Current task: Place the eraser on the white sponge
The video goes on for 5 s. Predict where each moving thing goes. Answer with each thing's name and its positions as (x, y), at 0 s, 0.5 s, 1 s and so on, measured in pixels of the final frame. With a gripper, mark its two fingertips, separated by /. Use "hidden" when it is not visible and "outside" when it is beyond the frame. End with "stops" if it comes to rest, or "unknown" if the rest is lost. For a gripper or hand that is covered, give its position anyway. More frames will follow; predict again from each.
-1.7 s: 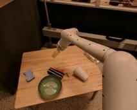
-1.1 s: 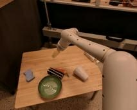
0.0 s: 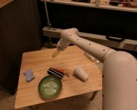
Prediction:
robot's right gripper: (60, 50)/(54, 58) (60, 50)/(54, 58) (55, 54)/(49, 65) (52, 63)/(45, 74) (51, 65)/(43, 75) (55, 65)/(47, 73) (54, 65)/(47, 74) (52, 66)/(46, 75) (53, 66)/(46, 75) (54, 68)/(47, 77) (53, 70)/(49, 75)

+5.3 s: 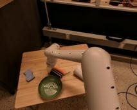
black and white striped eraser: (55, 73) (53, 67) (47, 65) (39, 65) (34, 65) (30, 65) (27, 63) (26, 64) (26, 66) (26, 68) (26, 70)
orange toy carrot: (62, 71) (67, 65) stops
robot's right gripper: (51, 69)/(50, 71) (49, 63)/(49, 64) (43, 62)/(42, 62) (32, 63)/(32, 64) (28, 64)/(28, 65) (25, 64)/(25, 65) (23, 63)/(23, 64) (21, 65)/(21, 66) (21, 68)/(21, 68) (20, 70)/(20, 72) (19, 67)/(21, 77)

